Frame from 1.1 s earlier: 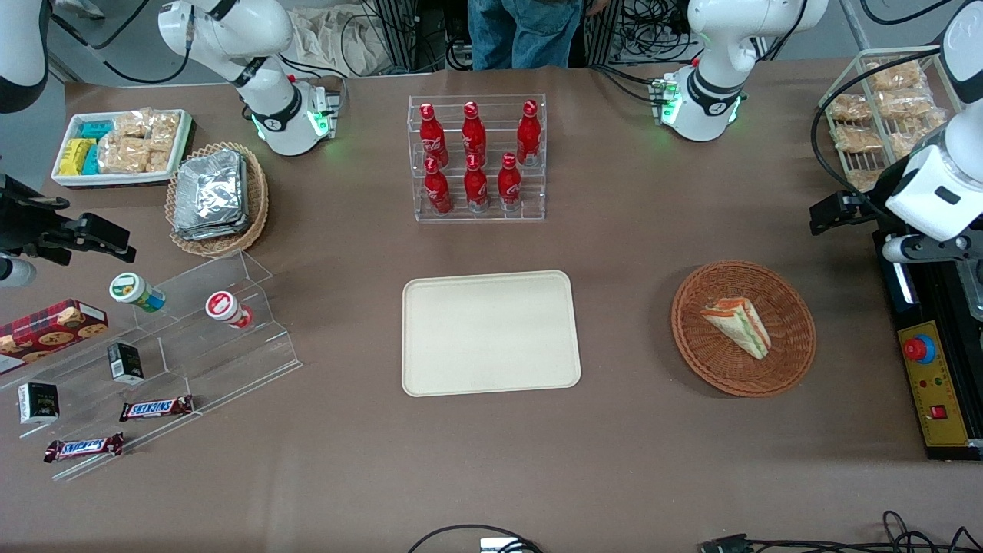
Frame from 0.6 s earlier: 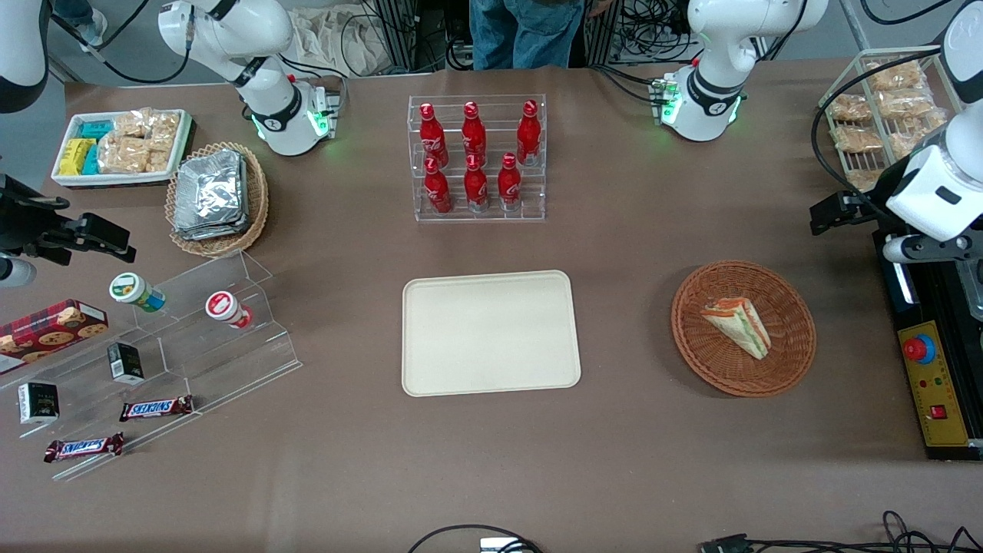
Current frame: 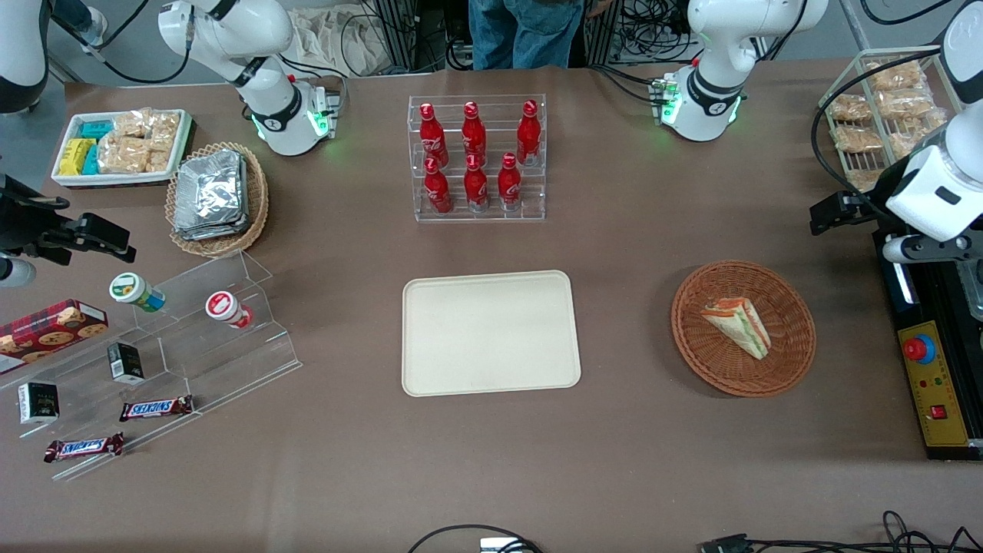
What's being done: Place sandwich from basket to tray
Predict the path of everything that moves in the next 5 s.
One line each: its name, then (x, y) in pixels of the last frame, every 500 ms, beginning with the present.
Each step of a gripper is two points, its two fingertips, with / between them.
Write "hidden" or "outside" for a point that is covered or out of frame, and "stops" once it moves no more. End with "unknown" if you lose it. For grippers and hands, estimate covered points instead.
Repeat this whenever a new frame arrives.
wrapped triangular sandwich: (739, 324) (739, 324) (739, 324) (739, 324) (739, 324) (739, 324) (739, 324) (738, 317) (721, 308) (633, 298) (572, 301)
gripper: (816, 229)/(878, 224) (820, 238)/(878, 230) (796, 277)/(845, 258) (759, 319)/(799, 293) (743, 334)/(778, 308) (723, 337)/(754, 312) (729, 336)/(750, 318) (750, 322)/(758, 316) (720, 313)/(728, 310) (625, 298)/(633, 297) (559, 301)/(566, 301)

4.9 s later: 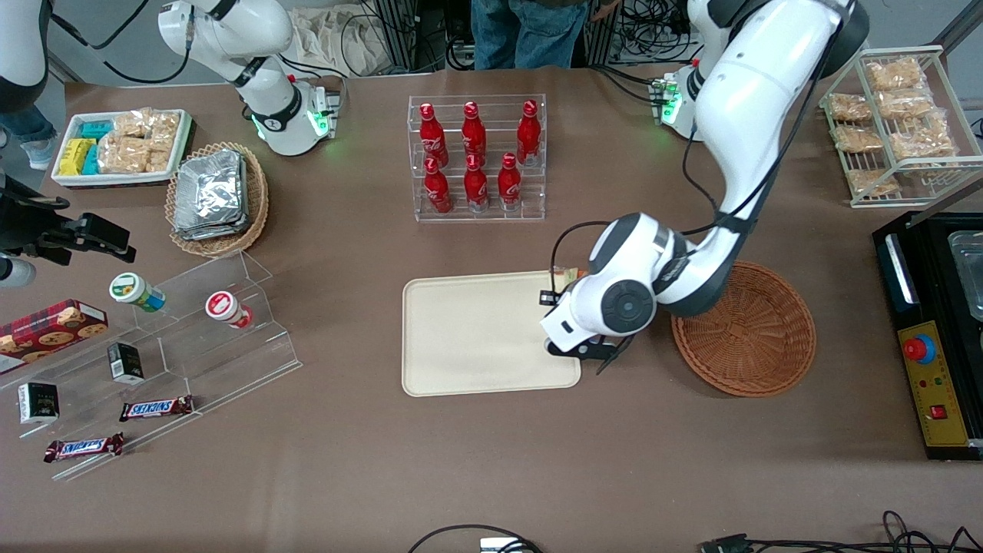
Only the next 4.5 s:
wrapped triangular sandwich: (573, 301) (561, 305) (549, 308) stops
gripper: (561, 300)/(568, 301) (546, 300)/(553, 301) (538, 304)/(552, 306) (556, 333)/(598, 336) (642, 325)/(693, 325) (773, 271)/(837, 266) (814, 233)/(881, 225) (789, 232)/(851, 226) (794, 222)/(857, 216) (798, 223)/(861, 216)

